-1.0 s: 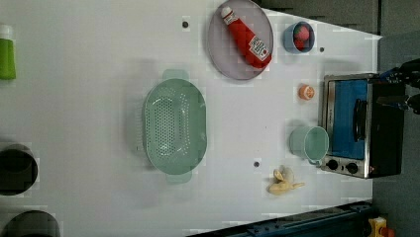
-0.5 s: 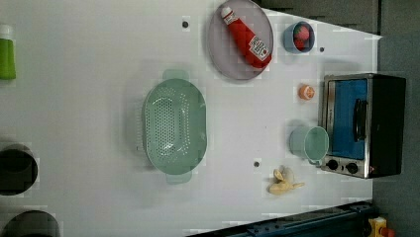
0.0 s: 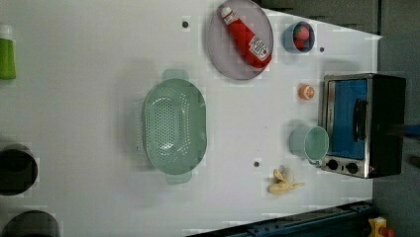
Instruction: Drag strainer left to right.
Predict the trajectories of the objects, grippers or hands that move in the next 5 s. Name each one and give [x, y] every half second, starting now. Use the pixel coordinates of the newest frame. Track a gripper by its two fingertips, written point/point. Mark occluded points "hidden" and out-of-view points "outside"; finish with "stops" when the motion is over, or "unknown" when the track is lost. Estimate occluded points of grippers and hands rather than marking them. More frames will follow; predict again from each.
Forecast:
green oval strainer: [175, 126] [175, 126] [175, 126] [175, 126] [180, 126] [192, 128] [205, 129] [234, 122] [259, 121] [281, 122] [284, 121]
black robot gripper: [385, 130]/[408, 159] [247, 137]/[270, 169] [175, 133]/[193, 166] [161, 121]/[169, 154] [182, 116]/[186, 146] [194, 121]/[198, 150] [211, 119]/[213, 148] [237, 113]/[238, 140] [259, 112]/[260, 138] [279, 112]/[279, 137] [287, 108]/[291, 135]

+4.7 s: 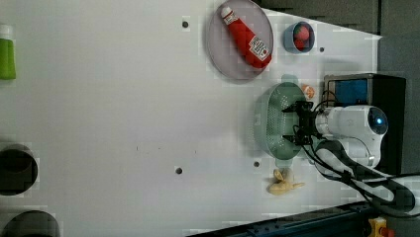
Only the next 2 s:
black robot gripper: [282, 111]/[283, 136] [291, 107]/[297, 134] [310, 104]/[319, 133] [353, 113]/[364, 145] [377, 130]/[392, 162]

